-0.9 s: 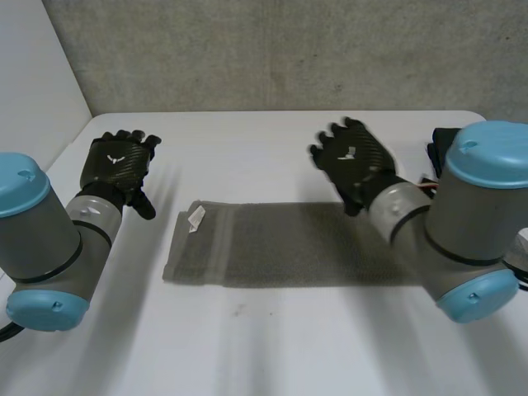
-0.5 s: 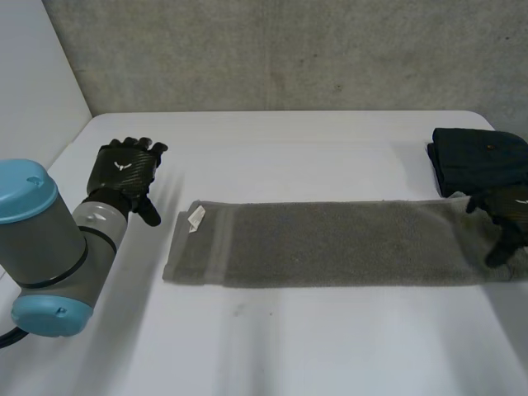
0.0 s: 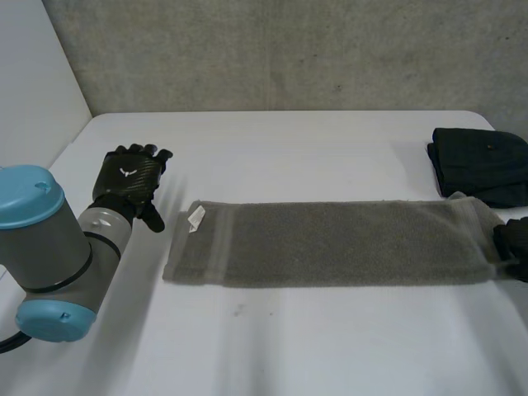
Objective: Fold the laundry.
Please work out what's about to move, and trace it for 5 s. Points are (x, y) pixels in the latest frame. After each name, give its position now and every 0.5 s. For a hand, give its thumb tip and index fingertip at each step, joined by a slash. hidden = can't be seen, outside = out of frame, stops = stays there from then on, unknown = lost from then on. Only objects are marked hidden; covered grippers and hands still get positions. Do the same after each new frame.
grey towel: (345, 243) (355, 245) (335, 246) (315, 247) (306, 247) (295, 247) (286, 247) (288, 247) (285, 249) (256, 254) (256, 255)
left robot hand: (159, 229)/(169, 153) (158, 228)/(168, 153) (163, 228)/(173, 152) (167, 228)/(177, 151) (169, 228)/(180, 151) (164, 214)/(174, 135) (205, 231)/(223, 152) (227, 252)/(250, 173) (207, 247)/(228, 164) (175, 218)/(183, 135) (220, 287)/(229, 214)
right robot hand: (509, 271)/(497, 234) outside outside (314, 232)/(300, 181) (310, 225)/(299, 193) (249, 253)/(226, 224) (287, 284)/(256, 230) (359, 276)/(328, 219) (354, 266)/(317, 220) (234, 302)/(184, 246) (276, 295)/(252, 233)

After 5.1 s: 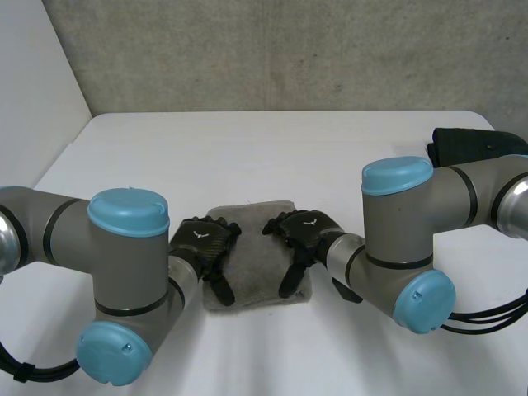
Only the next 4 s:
grey towel: (257, 255) (255, 253) (255, 253) (254, 251) (254, 249) (253, 246) (260, 233) (359, 198) (458, 82)
left robot hand: (229, 301)/(238, 230) (236, 216)/(263, 128) (231, 218)/(258, 130) (231, 220)/(258, 133) (232, 221)/(257, 134) (232, 222)/(256, 134) (229, 219)/(252, 132) (229, 221)/(252, 135) (233, 224)/(256, 137)
right robot hand: (285, 294)/(266, 231) (295, 287)/(268, 212) (278, 304)/(252, 238) (276, 301)/(250, 233) (274, 298)/(249, 229) (272, 295)/(246, 229) (274, 264)/(252, 213) (378, 214)/(356, 174) (485, 101)/(466, 55)

